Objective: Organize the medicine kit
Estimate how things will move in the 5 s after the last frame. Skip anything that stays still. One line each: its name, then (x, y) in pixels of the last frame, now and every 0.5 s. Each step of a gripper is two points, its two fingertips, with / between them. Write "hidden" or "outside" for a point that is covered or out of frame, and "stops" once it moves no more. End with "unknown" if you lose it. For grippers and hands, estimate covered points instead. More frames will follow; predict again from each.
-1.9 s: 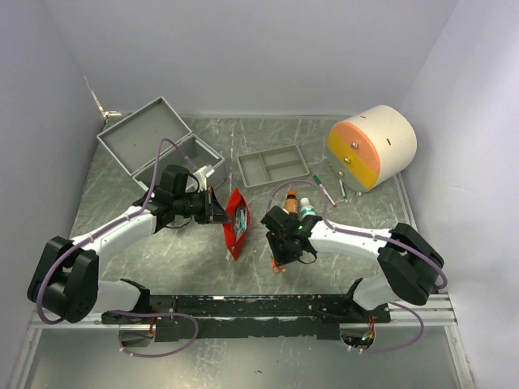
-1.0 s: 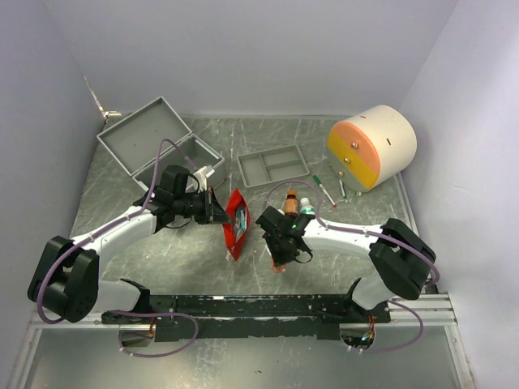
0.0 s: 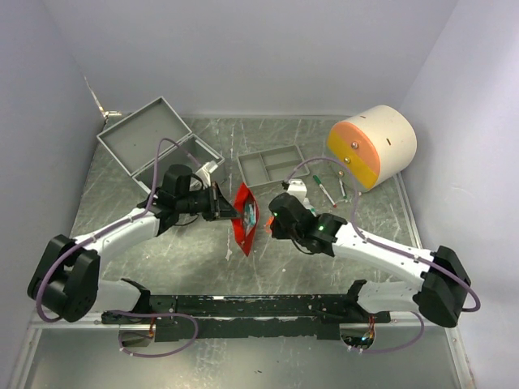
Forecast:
red first aid pouch: (246, 219) (250, 226) (249, 226) (248, 226) (248, 226) (246, 226) (245, 231) (247, 231) (240, 231) (225, 237) (224, 237)
orange-handled scissors: (272, 224) (260, 215) (249, 218) (251, 224) (251, 226) (248, 228) (249, 232) (250, 231) hidden hidden hidden
robot's left gripper: (241, 216)/(241, 216) (245, 223)/(245, 223) (244, 224)/(244, 224) (243, 224)/(243, 224) (243, 222)/(243, 222) (242, 222)/(242, 222) (243, 226)/(243, 226) (245, 226)/(245, 226) (236, 225)/(244, 226) (221, 215)/(233, 217) (192, 223)/(205, 219)
robot's right gripper: (272, 225)/(273, 225) (261, 215)/(262, 215) (247, 221)/(248, 221) (252, 230)/(253, 230) (248, 222)/(258, 224) (255, 215)/(269, 213) (253, 216)/(262, 215) (254, 208)/(262, 208) (254, 205)/(255, 205) (246, 197)/(250, 198) (223, 207)/(237, 206)

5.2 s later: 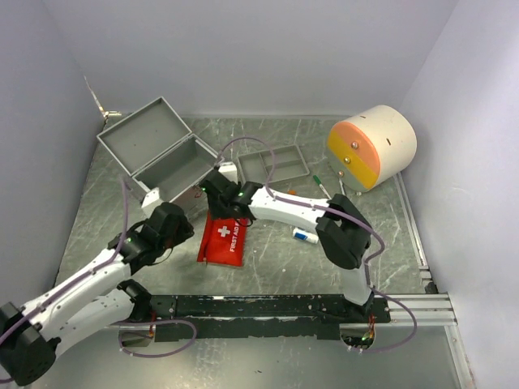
red first aid pouch: (224, 237) (224, 237) (229, 235) (240, 228) (244, 225) (242, 221) (241, 222) (242, 226) (245, 229) (244, 227) (240, 224)
robot's left gripper: (179, 232)/(192, 225) (165, 234)/(175, 226) (176, 239)/(191, 229) (197, 240)/(211, 232) (207, 231)/(217, 224) (211, 225)/(215, 222) (214, 223)/(214, 223) (220, 227)/(220, 227) (231, 233)/(231, 233) (232, 219)/(232, 219) (231, 220)/(231, 220)
robot's right gripper: (216, 213)/(231, 211) (218, 217)/(230, 214) (231, 214)/(231, 214) (248, 206)/(249, 206) (254, 199)/(255, 199) (253, 199)/(254, 200) (252, 199)/(253, 200) (252, 207)/(258, 210) (260, 198)/(263, 199) (257, 201)/(268, 199) (234, 234)/(242, 229)

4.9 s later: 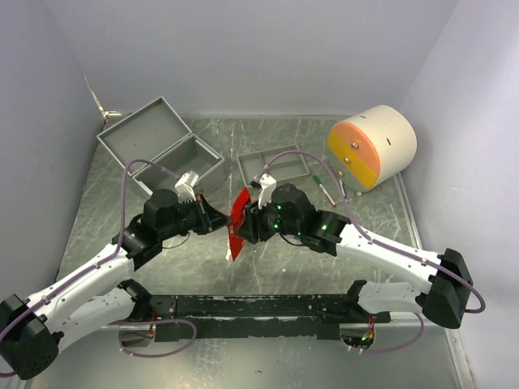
robot's right gripper: (236, 233)/(244, 227) (230, 235)/(236, 232) (223, 234)/(232, 231) (228, 233)/(229, 232) (230, 232)/(231, 231) (235, 232)/(236, 232) (242, 227)/(243, 227) (257, 213)/(258, 213) (266, 210)/(267, 210) (268, 207)/(270, 207) (274, 204)/(284, 204)

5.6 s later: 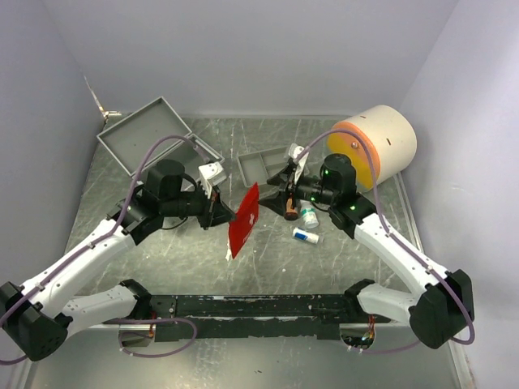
red first aid pouch: (243, 220) (220, 206) (218, 211) (225, 216) (231, 218) (228, 195) (199, 173) (178, 163) (184, 168) (186, 172) (183, 179)
robot's left gripper: (236, 217)/(236, 217) (215, 204)/(215, 204) (207, 202)/(207, 202) (207, 202)/(209, 209) (222, 216)/(226, 230) (225, 207)/(225, 207) (187, 151)/(187, 151) (176, 166)/(176, 166) (188, 166)/(188, 166) (172, 172)/(184, 165) (150, 169)/(168, 162)
robot's right gripper: (258, 200)/(266, 182) (247, 207)/(247, 183) (226, 214)/(223, 190) (225, 209)/(225, 208) (235, 203)/(235, 202) (239, 201)/(240, 181) (245, 196)/(252, 180) (244, 201)/(250, 191) (244, 205)/(250, 196) (246, 206)/(251, 196) (250, 195)/(261, 185)

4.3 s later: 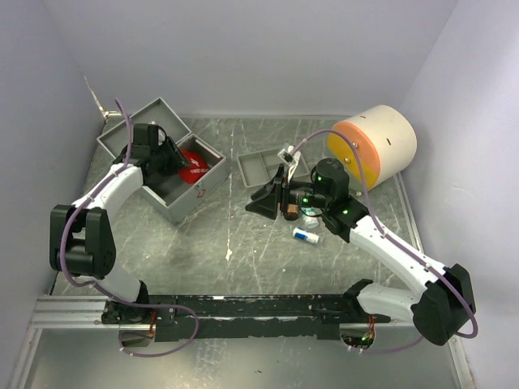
red first aid pouch: (188, 168) (183, 179) stops
brown bottle with orange cap: (291, 205) (291, 205) (291, 205) (291, 205) (289, 204) (287, 203) (285, 200) (283, 189) (282, 154) hidden hidden
robot's left gripper: (182, 169)/(190, 164) (153, 170)/(169, 163) (173, 162)/(190, 160) (215, 192)/(227, 197) (211, 192)/(222, 198) (212, 193)/(223, 199) (213, 193)/(223, 199) (212, 193)/(222, 199) (209, 192)/(219, 196) stops
robot's right gripper: (246, 206)/(251, 197) (248, 200)/(255, 190) (269, 189)/(288, 185) (284, 201)/(303, 203) (283, 201)/(297, 203) (282, 199)/(294, 202) (279, 198)/(291, 202) (277, 187)/(288, 192) (280, 143)/(288, 152) (279, 145)/(286, 153) (277, 151)/(285, 161)

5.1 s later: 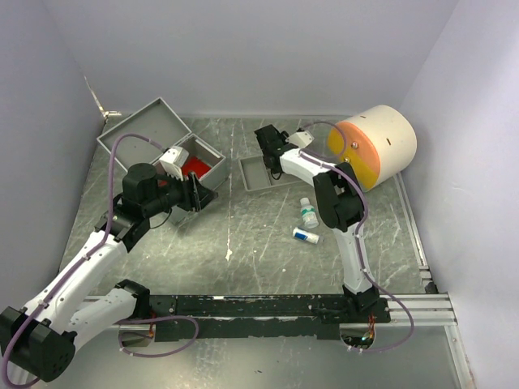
white bottle with green label: (308, 213) (308, 213) (308, 213) (308, 213) (308, 213) (306, 213) (304, 212) (299, 200) (294, 186) (290, 172) (289, 172)
robot's left gripper: (206, 189)/(217, 193) (204, 189)/(215, 193) (203, 189)/(215, 192) (200, 187)/(212, 190) (195, 187)/(208, 190) (195, 168)/(214, 174) (198, 163)/(216, 171) (196, 165)/(214, 173) stops
robot's right gripper: (277, 151)/(286, 162) (276, 151)/(291, 164) (283, 164)/(294, 171) (291, 189)/(310, 190) (301, 217)/(320, 216) (297, 215)/(311, 215) (294, 214)/(309, 214) (292, 208)/(303, 208) (293, 187)/(303, 192) (287, 162)/(294, 171) (286, 168)/(292, 177)

